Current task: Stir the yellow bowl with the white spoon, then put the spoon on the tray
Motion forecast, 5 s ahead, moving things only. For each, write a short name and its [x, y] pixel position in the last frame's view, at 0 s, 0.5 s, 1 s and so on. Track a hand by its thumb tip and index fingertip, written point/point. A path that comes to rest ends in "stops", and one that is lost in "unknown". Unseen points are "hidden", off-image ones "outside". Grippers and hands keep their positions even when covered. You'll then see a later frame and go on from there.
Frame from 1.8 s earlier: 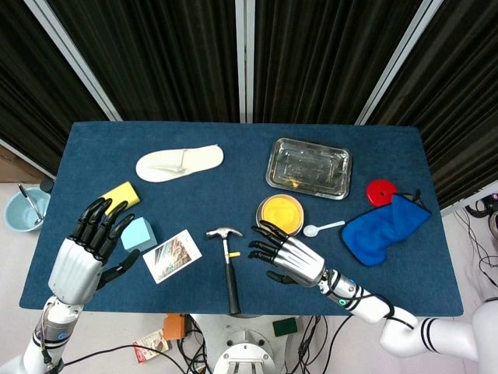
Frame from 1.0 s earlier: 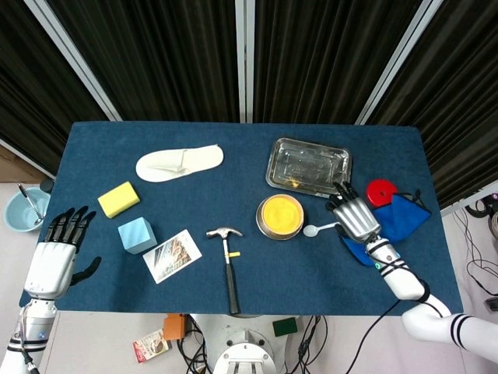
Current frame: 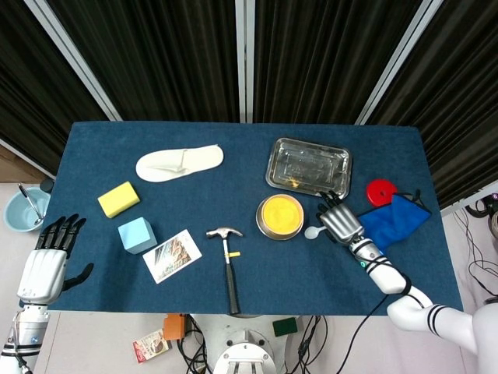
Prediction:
white plastic spoon: [321, 229] [308, 217] [293, 209] [285, 210] [286, 210] [286, 210] [285, 210] [295, 197] [299, 191] [296, 196] [294, 199]
left robot hand: [92, 264]/[86, 219] [89, 265]/[82, 220] [86, 267]/[78, 222] [83, 268]/[74, 223] stops
right robot hand: [324, 227]/[317, 214] [311, 215]/[303, 198] [296, 207]/[286, 186] [291, 208]/[278, 187] [292, 207]/[281, 187] [291, 207]/[280, 188] [290, 208]/[279, 188] [296, 196]/[282, 180] [299, 191]/[286, 177] [296, 196]/[286, 183] [296, 198]/[285, 185]

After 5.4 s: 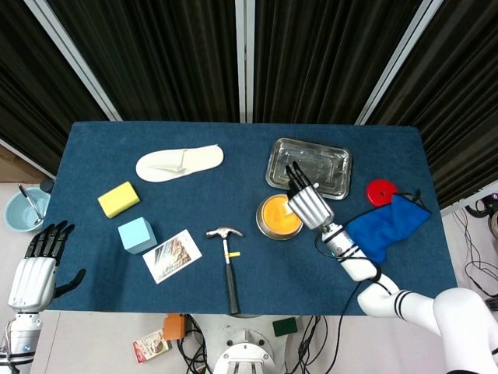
white plastic spoon: [300, 199] [300, 194] [291, 191] [287, 191] [286, 196] [291, 197] [298, 195] [293, 195] [281, 198] [285, 191] [287, 190]
right robot hand: [302, 197]/[289, 182] [300, 193]/[289, 180] [291, 192]/[278, 180] [288, 193]/[273, 181] [287, 198]/[272, 188] [292, 199]/[277, 188] [297, 196]/[285, 183] [293, 196]/[279, 184] [283, 199]/[266, 187] [287, 192]/[272, 179] [289, 191]/[275, 177]

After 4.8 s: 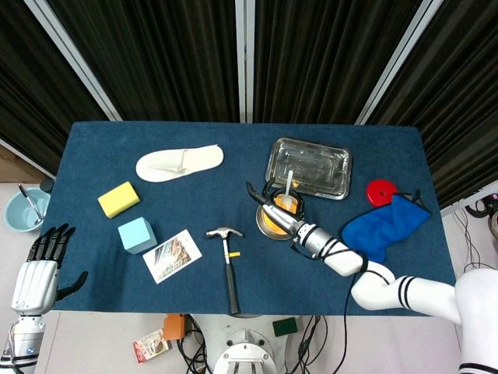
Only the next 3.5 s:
white plastic spoon: [287, 191] [286, 189] [292, 188] [302, 179] [313, 168] stops
right robot hand: [289, 192]/[274, 178] [289, 189]/[276, 175] [294, 188]/[283, 173] [303, 179]/[299, 162] [315, 168]/[314, 146] [313, 170]/[310, 150] [319, 167]/[316, 150] [407, 211]/[405, 177]

